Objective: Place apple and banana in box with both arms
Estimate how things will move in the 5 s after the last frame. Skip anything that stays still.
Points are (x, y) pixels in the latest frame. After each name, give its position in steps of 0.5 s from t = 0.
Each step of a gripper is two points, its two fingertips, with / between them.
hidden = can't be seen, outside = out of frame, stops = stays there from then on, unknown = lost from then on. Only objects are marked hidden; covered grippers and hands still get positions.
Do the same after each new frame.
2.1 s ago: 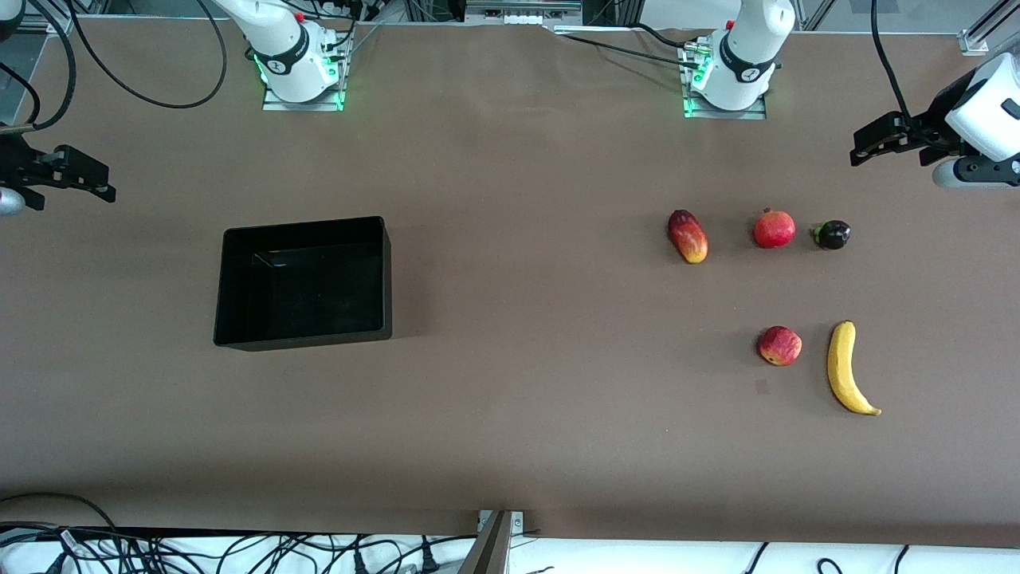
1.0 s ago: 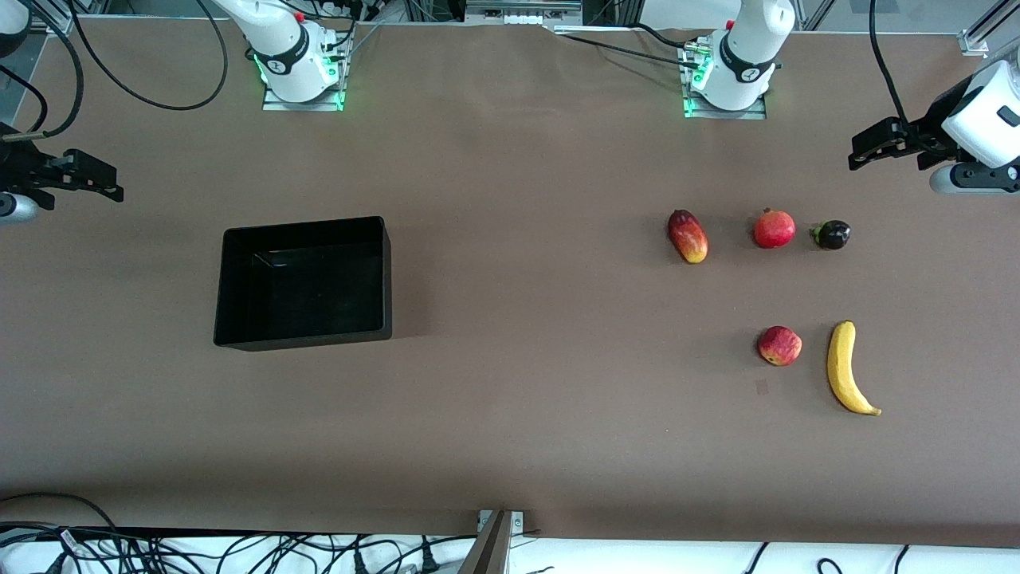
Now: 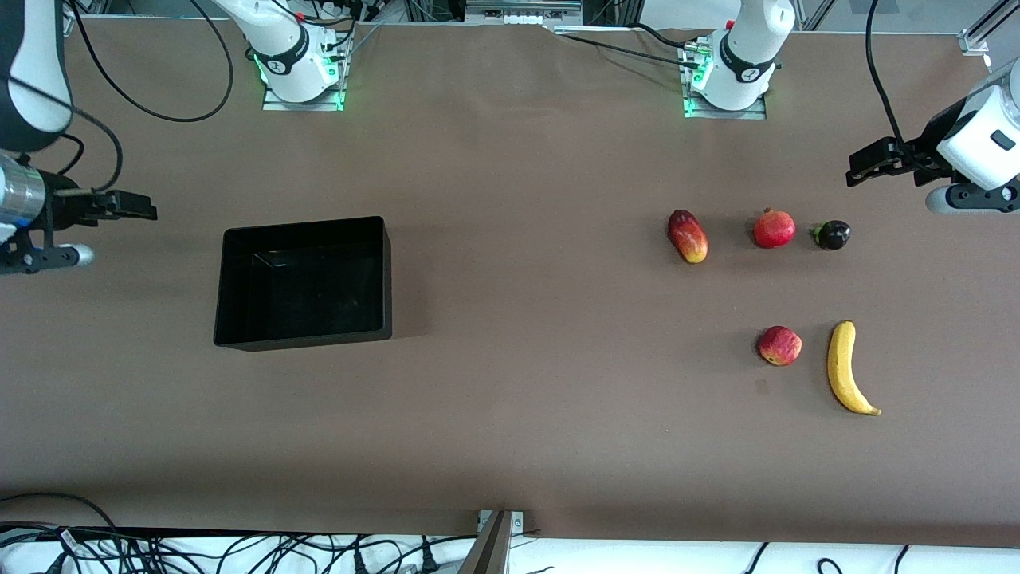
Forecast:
black box: (304, 282) (304, 282) (304, 282) (307, 289) (312, 299) (369, 303) (464, 304) (559, 304) (594, 305) stops
red apple: (779, 344) (779, 344) (779, 344) (779, 344) (779, 344) (781, 343) (784, 341) (788, 339) (762, 322) (719, 297) (650, 281)
robot's left gripper: (849, 182)/(912, 181) (839, 255)/(898, 253) (808, 335)/(859, 331) (778, 359)/(823, 355) (765, 350)/(808, 347) (757, 349)/(798, 346) (758, 350)/(794, 347) (760, 348)/(795, 346) (779, 322)/(818, 320) (703, 306)/(742, 295) (627, 289)/(663, 274)
robot's right gripper: (99, 220)/(153, 214) (155, 268)/(201, 265) (193, 277)/(236, 274) (224, 274)/(240, 273) (240, 278)/(242, 278) (271, 280)/(272, 280) (428, 275)/(429, 275) (516, 273)/(517, 273) (515, 278)/(533, 279) (421, 290)/(470, 291) (257, 281)/(313, 284)

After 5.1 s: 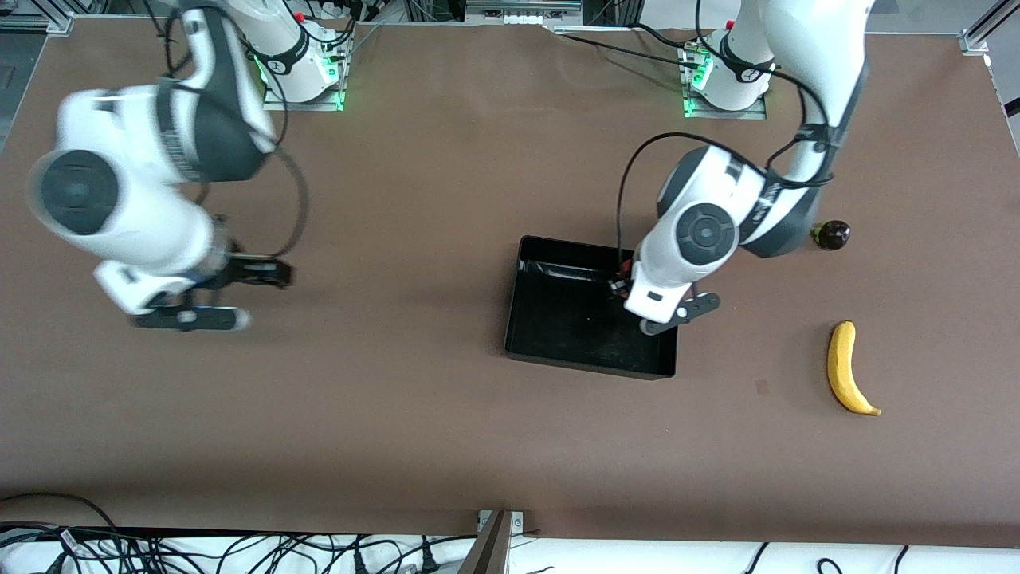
red apple: (637, 279) hidden hidden hidden hidden hidden (572, 290) stops
yellow banana: (846, 370) (846, 370) (846, 370) (846, 370) (846, 370) (846, 370) (846, 370) (846, 370) (846, 370) (847, 371) (820, 358)
robot's left gripper: (614, 290)/(650, 275) (576, 295)/(609, 278) (557, 295)/(588, 278) (555, 302)/(583, 285) (551, 302)/(584, 283) (554, 302)/(588, 281) (576, 309)/(614, 285) (725, 339)/(774, 328) (811, 378)/(860, 385) (825, 378)/(864, 387) (834, 372)/(851, 376)
robot's right gripper: (218, 280)/(276, 283) (63, 261)/(127, 255) (53, 220)/(115, 213) (47, 219)/(109, 213) (45, 212)/(108, 205) (51, 215)/(113, 208) (58, 206)/(118, 199) stops

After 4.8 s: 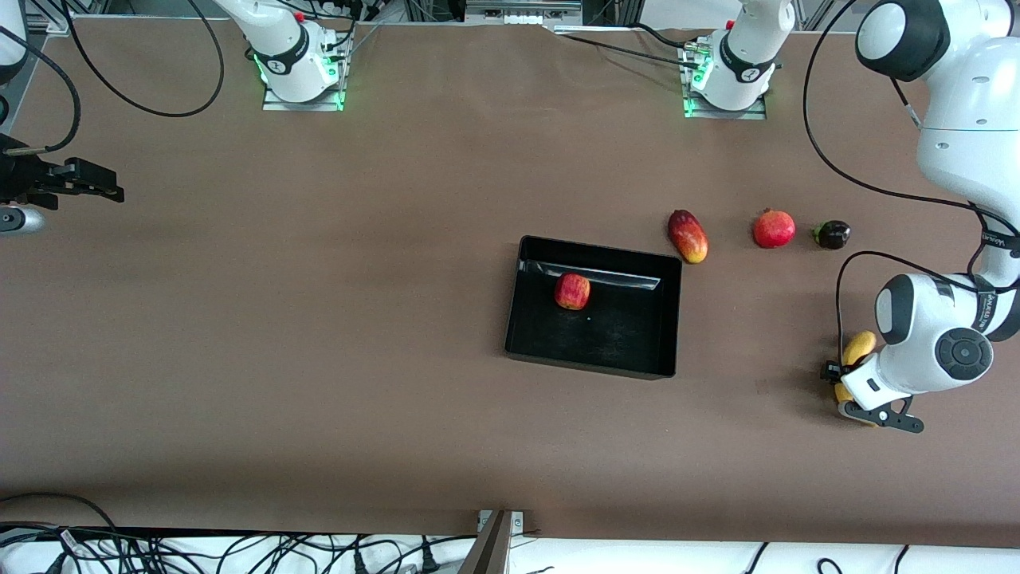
yellow banana: (851, 376) (775, 332) (682, 291) (629, 296) (615, 301) (611, 309) stops
robot's left gripper: (833, 380)/(854, 385) (796, 349)/(814, 350) (656, 303)/(675, 301) (611, 308)/(627, 306) (598, 312)/(614, 310) (594, 320)/(609, 318) (593, 327)/(611, 324) (605, 318)/(650, 309) (726, 269)/(782, 252) (883, 208)/(952, 200) (941, 185)/(1015, 182)

